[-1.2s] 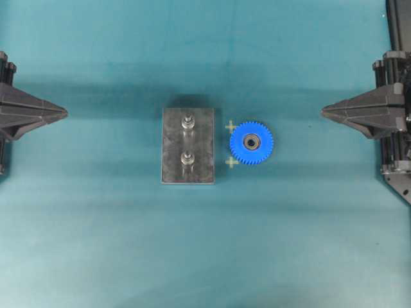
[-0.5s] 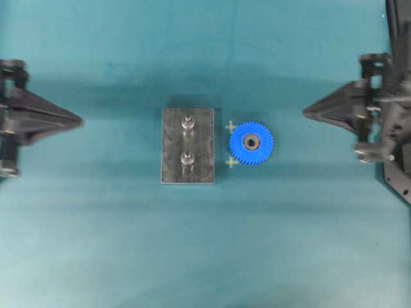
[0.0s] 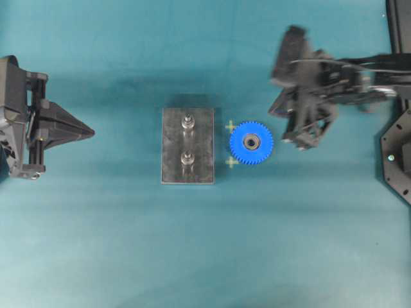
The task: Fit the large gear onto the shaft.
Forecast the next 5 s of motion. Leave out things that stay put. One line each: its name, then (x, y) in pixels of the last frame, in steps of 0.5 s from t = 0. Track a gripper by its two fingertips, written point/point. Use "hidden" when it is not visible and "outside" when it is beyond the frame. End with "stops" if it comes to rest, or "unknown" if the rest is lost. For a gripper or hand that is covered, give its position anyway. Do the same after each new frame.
large blue gear: (252, 142) (252, 142) (252, 142) (252, 142) (252, 142) (252, 142) (252, 142) (239, 134) (220, 125) (204, 120) (190, 116)
robot's left gripper: (99, 134)/(99, 136) (106, 138)/(106, 139) (107, 137)/(107, 139) (107, 137)/(107, 138) (108, 137)/(108, 138) (108, 136)/(108, 138) (108, 136)/(108, 138) (109, 136)/(109, 137) (109, 136)/(109, 137) (99, 134)/(99, 135) (95, 134)/(95, 136)
robot's right gripper: (272, 112)/(273, 112) (255, 143)/(262, 112) (250, 144)/(257, 114) (249, 143)/(255, 112) (251, 146)/(257, 115) (253, 147)/(258, 117) (252, 140)/(256, 122) (244, 131)/(249, 112) (211, 115)/(217, 95) (192, 113)/(198, 93) (190, 111)/(196, 91)

